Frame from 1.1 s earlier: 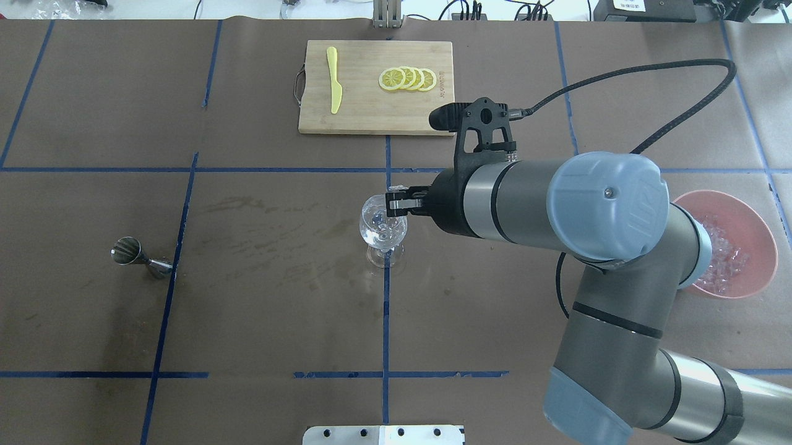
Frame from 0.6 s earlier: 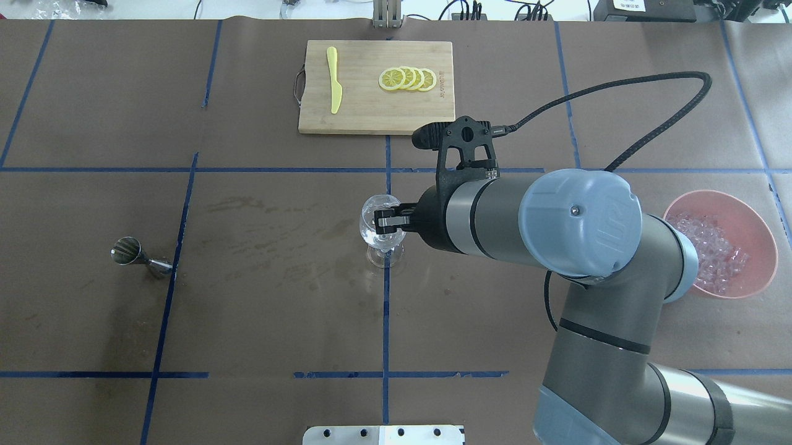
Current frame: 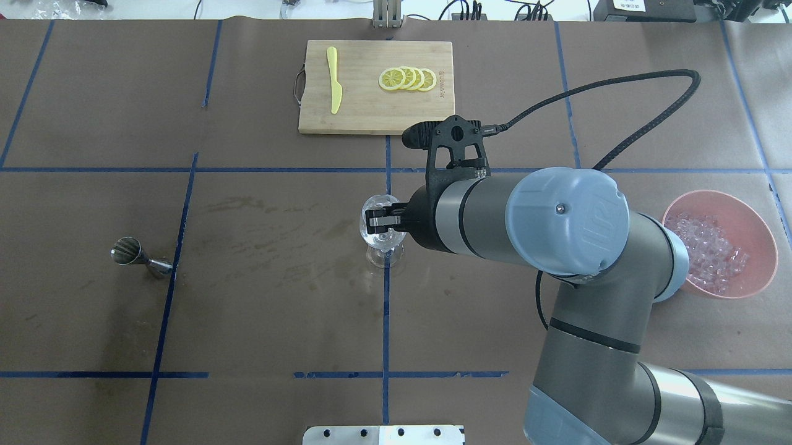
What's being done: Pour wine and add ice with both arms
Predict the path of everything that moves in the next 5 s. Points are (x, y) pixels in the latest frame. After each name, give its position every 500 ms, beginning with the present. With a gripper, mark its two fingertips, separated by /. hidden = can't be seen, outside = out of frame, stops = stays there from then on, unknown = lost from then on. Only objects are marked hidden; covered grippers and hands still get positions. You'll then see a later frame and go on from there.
robot's right gripper: (377, 215)/(391, 213) (360, 217)/(407, 211) (378, 211)/(435, 205) (479, 167)/(534, 157) (616, 142)/(663, 120) (747, 154)/(791, 131) outside outside stops

